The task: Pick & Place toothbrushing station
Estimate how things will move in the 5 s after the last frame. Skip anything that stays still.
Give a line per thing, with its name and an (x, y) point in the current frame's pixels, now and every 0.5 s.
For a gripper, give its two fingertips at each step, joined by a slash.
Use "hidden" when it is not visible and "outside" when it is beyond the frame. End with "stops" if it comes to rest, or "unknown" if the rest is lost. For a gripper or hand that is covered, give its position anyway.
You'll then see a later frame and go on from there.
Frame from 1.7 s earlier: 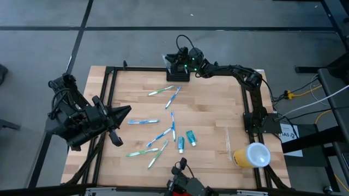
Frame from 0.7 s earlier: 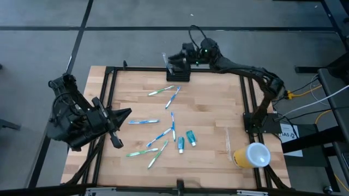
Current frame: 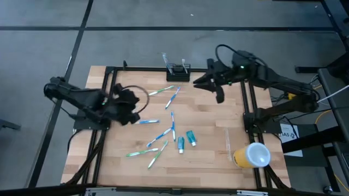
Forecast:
robot's left gripper: (140, 99)/(140, 99) (159, 96)/(160, 97) (173, 98)/(173, 99) (168, 98)/(168, 98) (179, 93)/(179, 93) (178, 85)/(181, 86) (174, 84)/(179, 86) (170, 96)/(175, 99) (173, 97)/(177, 99) (175, 95)/(179, 97) (176, 102)/(178, 103)
robot's right gripper: (194, 87)/(193, 84) (214, 92)/(213, 89) (230, 95)/(229, 92) (228, 94)/(228, 91) (232, 91)/(231, 88) (234, 92)/(233, 89) (236, 95)/(235, 92) (237, 98)/(236, 95) (238, 101)/(237, 98) (240, 101)/(239, 98) (239, 104)/(238, 100)

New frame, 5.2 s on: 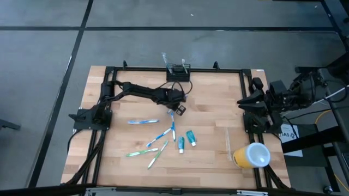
blue and white toothbrush: (176, 103) (167, 118) (167, 118) (167, 118) (167, 117) (166, 117) (167, 118) (173, 112) (172, 83) (169, 56) (169, 54)
blue and white toothbrush: (173, 127) (172, 134) (171, 134) (171, 134) (171, 134) (171, 134) (172, 135) stops
robot's left gripper: (173, 109)/(174, 109) (172, 111)/(175, 114) (175, 106)/(178, 110) (177, 110)/(179, 114) (177, 110)/(180, 114) (178, 109)/(180, 112) (178, 111)/(179, 113) (182, 108)/(182, 108) (177, 61)/(178, 62) (165, 42)/(165, 42) (167, 43)/(167, 43)
robot's right gripper: (238, 107)/(237, 103) (238, 109)/(237, 106) (240, 108)/(238, 104) (241, 106)/(240, 102) (240, 106)/(239, 102) (240, 105)/(239, 101) (240, 105)/(239, 101) (240, 105)/(239, 101) (241, 111)/(240, 107) (244, 110)/(243, 106) (246, 106)/(245, 103)

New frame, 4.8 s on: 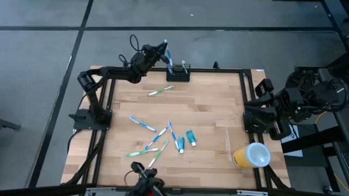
blue and white toothbrush: (169, 53) (169, 55) (169, 56) (171, 61) (172, 65) stops
blue and white toothbrush: (174, 136) (174, 136) (174, 136) (174, 136) (174, 136) (174, 136) (174, 136) (174, 136) (174, 136) (174, 135) (175, 120)
robot's left gripper: (166, 42)/(167, 42) (167, 43)/(167, 43) (168, 44)/(169, 45) (171, 49)/(173, 51) (177, 57)/(180, 61) (165, 100)/(166, 104) (167, 120)/(170, 122) (167, 121)/(170, 122) (167, 124)/(172, 124) (171, 125)/(172, 124) (178, 111)/(178, 111)
robot's right gripper: (246, 108)/(245, 104) (246, 105)/(245, 101) (246, 104)/(245, 100) (247, 103)/(246, 99) (247, 104)/(246, 100) (250, 110)/(249, 105) (250, 113)/(249, 108) (249, 120)/(248, 115) stops

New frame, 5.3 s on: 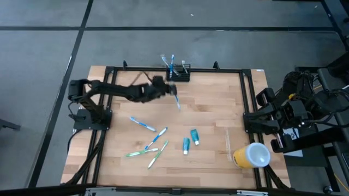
blue and white toothbrush: (176, 98) (162, 57) (170, 64) stops
blue and white toothbrush: (143, 124) (143, 124) (143, 124) (143, 124) (143, 124) (143, 124) (143, 124) (143, 123) (143, 119) (146, 108) (156, 79)
robot's left gripper: (172, 83)/(172, 83) (156, 47)/(157, 47) (165, 55)/(166, 55) (169, 57)/(173, 59) (153, 75)/(157, 78) (144, 107)/(146, 111) (134, 116)/(139, 115) (135, 123)/(139, 120) (136, 119)/(139, 116) (145, 105)/(145, 105) (157, 75)/(157, 75)

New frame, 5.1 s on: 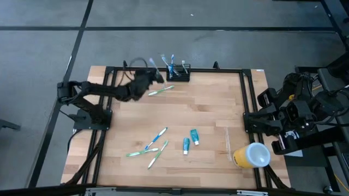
blue and white toothbrush: (158, 73) (162, 57) (169, 63) (171, 66) stops
robot's left gripper: (156, 67)/(156, 67) (163, 53)/(163, 53) (173, 58)/(173, 58) (170, 66)/(170, 67) (164, 66)/(167, 67) (153, 103)/(155, 106) (139, 135)/(141, 138) (143, 144)/(145, 145) (142, 147)/(145, 149) stops
robot's right gripper: (250, 120)/(249, 116) (250, 116)/(249, 112) (250, 113)/(249, 109) (249, 116)/(248, 112) (252, 122)/(251, 117) (251, 128)/(250, 123) (251, 130)/(250, 125) (250, 141)/(248, 136) (252, 153)/(250, 148) (251, 162)/(248, 156) (252, 163)/(250, 157)

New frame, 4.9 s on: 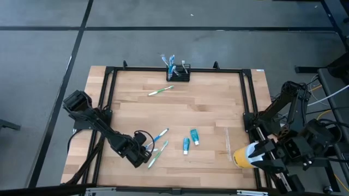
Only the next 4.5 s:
blue and white toothbrush: (156, 139) (154, 130) (156, 131) (157, 131) (157, 131) (157, 130) (157, 129) (160, 124) (162, 120) (162, 120)
green and white toothbrush: (158, 155) (158, 155) (158, 155) (158, 155) (158, 155) (158, 155) (159, 152) (165, 144) (171, 134) (171, 134)
robot's left gripper: (143, 148)/(145, 150) (144, 134)/(144, 134) (150, 137)/(150, 137) (155, 144)/(155, 144) (158, 138)/(159, 138) (153, 143)/(156, 144) (159, 143)/(161, 144) (165, 131)/(167, 131) (175, 112)/(177, 113) (172, 123)/(172, 127)

